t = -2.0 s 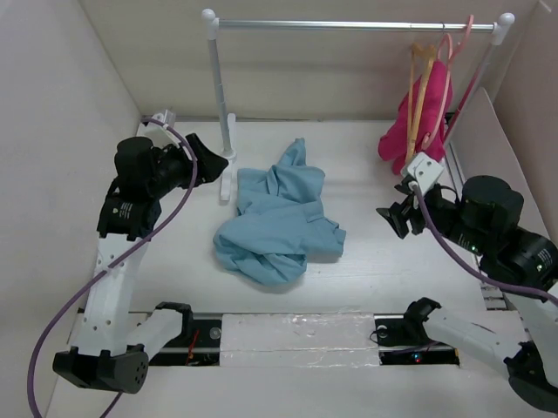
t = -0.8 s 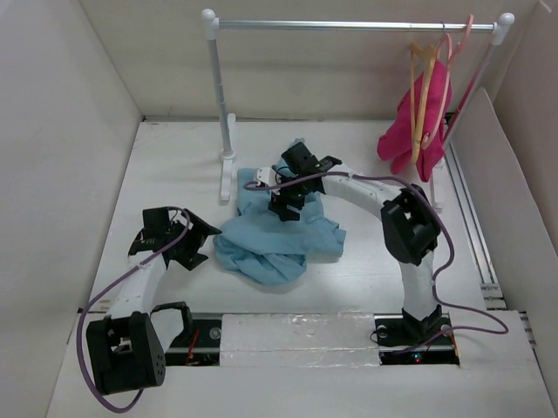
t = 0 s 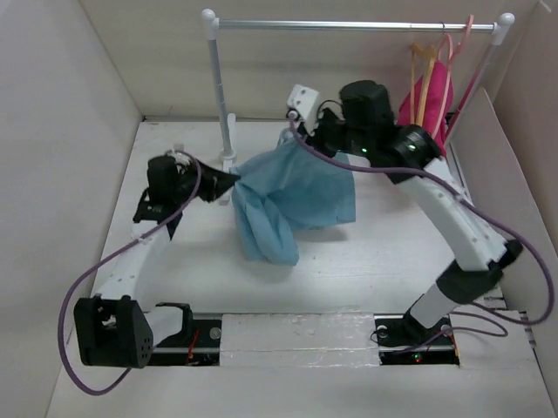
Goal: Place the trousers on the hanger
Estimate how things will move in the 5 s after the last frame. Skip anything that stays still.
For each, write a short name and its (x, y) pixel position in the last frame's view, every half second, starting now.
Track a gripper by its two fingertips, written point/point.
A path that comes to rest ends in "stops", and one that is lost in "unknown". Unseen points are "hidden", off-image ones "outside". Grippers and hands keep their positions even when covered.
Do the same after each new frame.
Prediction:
light blue trousers: (289, 195) (317, 203) (315, 227) (307, 220) (286, 239) (279, 250) (279, 251) (279, 250) (281, 243) (279, 238) (286, 240)
robot's left gripper: (237, 178)/(238, 175) (223, 153)/(247, 146) (222, 207)/(248, 195) (235, 188)/(238, 187) (127, 188)/(141, 171) (184, 177)/(207, 162) (243, 195)/(266, 183) (259, 197)/(274, 186) (249, 174)/(250, 172) (288, 154)/(316, 151) (202, 176)/(227, 161)
robot's right gripper: (304, 135)/(304, 135) (401, 227)/(401, 227) (404, 244)/(404, 244) (401, 227)/(401, 227) (374, 283)/(374, 283) (377, 258)/(377, 258) (380, 241)/(401, 239) (379, 228)/(387, 229) (389, 201)/(389, 201) (421, 203)/(421, 203) (437, 208)/(437, 208)

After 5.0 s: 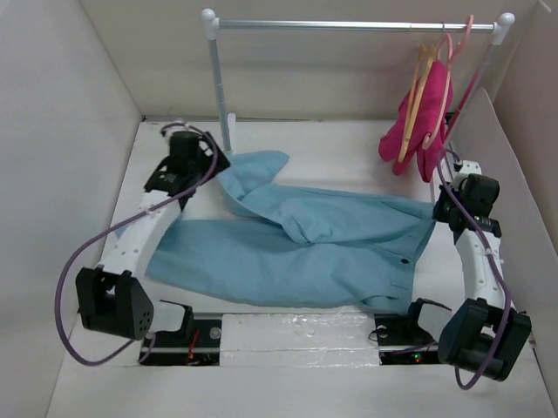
light blue trousers: (286, 240) (286, 240) (283, 239) (283, 239) (288, 236) (288, 236) (288, 236) (286, 235) (281, 221) (284, 230) (284, 232)
robot's left gripper: (202, 176)/(227, 161) (211, 182)/(230, 165) (202, 153)/(204, 151) (145, 143)/(147, 140) (164, 138)/(168, 135) (157, 187)/(179, 169) (162, 168)/(174, 148) (172, 159)/(173, 157) (172, 113)/(174, 111) (157, 203)/(158, 201) (143, 186)/(155, 169)
robot's right gripper: (437, 208)/(437, 208) (429, 215)/(429, 215) (428, 208)/(428, 208) (438, 200)/(438, 200) (436, 197)/(436, 197) (409, 189)/(409, 189) (341, 239)/(343, 237) (333, 246)/(338, 240) (334, 232)/(339, 226) (344, 232)/(351, 224) (348, 236)/(348, 236)

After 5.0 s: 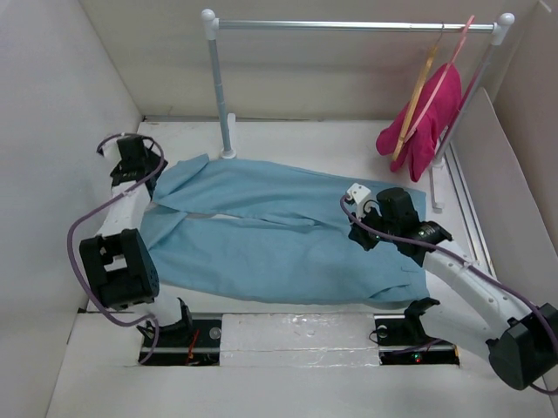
light blue trousers: (284, 232) (284, 232) (284, 232) (283, 232) (289, 231) (301, 229) stops
robot's left gripper: (145, 181)/(157, 165) (144, 185)/(157, 172) (158, 184)/(160, 182) (125, 176)/(126, 174) (132, 187)/(133, 184) (138, 186)/(139, 184) (142, 207)/(152, 187) (160, 216)/(163, 213) (164, 252)/(177, 237) (144, 247)/(145, 245) (125, 257)/(131, 234)
robot's right gripper: (348, 236)/(348, 236) (342, 246)/(344, 244) (347, 239)/(356, 233) (396, 215)/(415, 217) (409, 210)/(428, 215) (434, 207)/(434, 207) (442, 184)/(459, 190) (336, 230)/(336, 230) (315, 242)/(319, 236) (333, 219)/(338, 213) (335, 226)/(340, 220)

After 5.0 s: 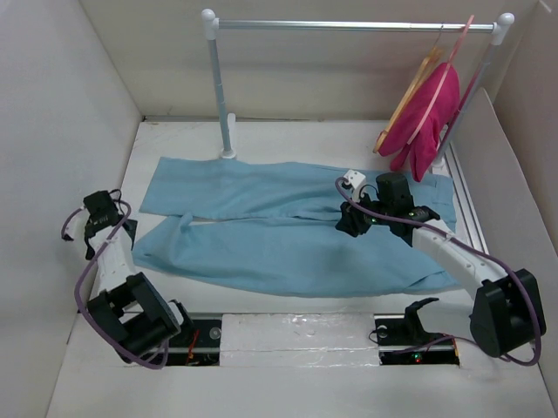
light blue trousers: (302, 227) (302, 227) (302, 227) (303, 225) (308, 223) (310, 223) (311, 222) (315, 214) (315, 213) (316, 206) (307, 207)
robot's left gripper: (124, 258)/(129, 237) (127, 272)/(131, 252) (129, 252)/(130, 250) (106, 242)/(107, 239) (118, 188)/(120, 185) (140, 167)/(141, 164) (149, 167)/(150, 164) (146, 175)/(148, 173) (150, 175)/(151, 172) (123, 156)/(125, 153) (109, 168)/(110, 165)
robot's right gripper: (335, 226)/(340, 220) (335, 229)/(340, 223) (341, 229)/(350, 220) (345, 242)/(356, 230) (384, 231)/(384, 231) (441, 249)/(454, 255) (435, 267)/(435, 267) (451, 236)/(468, 243) (438, 257)/(452, 268) (477, 232)/(477, 232) (486, 228)/(486, 228)

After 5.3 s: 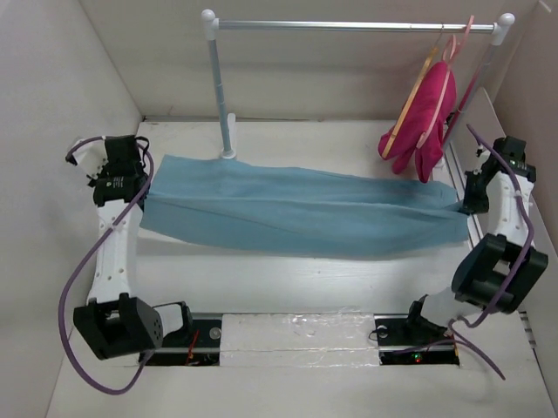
light blue trousers: (301, 208) (301, 199) (303, 192) (303, 191) (303, 191) (301, 196) (290, 226) (284, 239) (284, 238) (281, 229) (287, 232)
robot's left gripper: (116, 187)/(118, 185) (143, 150)/(145, 149) (140, 167)/(164, 151) (157, 231)/(174, 208) (167, 209)/(171, 203) (161, 210)/(162, 208) (133, 255)/(135, 249) (187, 205)/(195, 196) (214, 215)/(217, 214) (275, 248)/(278, 248) (313, 279)/(315, 279)
robot's right gripper: (471, 213)/(471, 213) (458, 174)/(458, 174) (441, 176)/(460, 180) (414, 209)/(429, 213) (417, 217)/(432, 226) (420, 216)/(420, 216) (416, 250)/(433, 260) (432, 255)/(450, 270) (446, 252)/(447, 254) (436, 182)/(436, 182) (406, 174)/(406, 174)

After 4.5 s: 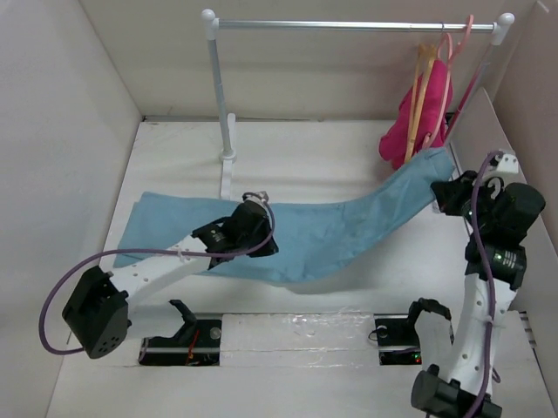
light blue trousers: (281, 229) (287, 232) (275, 235) (251, 242) (230, 249) (230, 249) (231, 248) stops
robot's left gripper: (275, 248)/(278, 248) (313, 279)/(315, 279) (288, 221)/(299, 218) (130, 131)/(143, 118) (145, 180)/(167, 161) (193, 240)/(210, 226) (195, 242)/(211, 227) (188, 232)/(202, 217) (216, 156)/(218, 155) (270, 145)/(285, 145) (278, 200)/(292, 202)
robot's right gripper: (436, 181)/(436, 181) (406, 174)/(406, 174) (336, 165)/(336, 165) (182, 196)/(182, 196) (212, 256)/(218, 250) (308, 260)/(322, 250) (316, 220)/(316, 220) (310, 201)/(320, 196) (358, 100)/(358, 100) (402, 95)/(423, 93) (394, 114)/(407, 114)

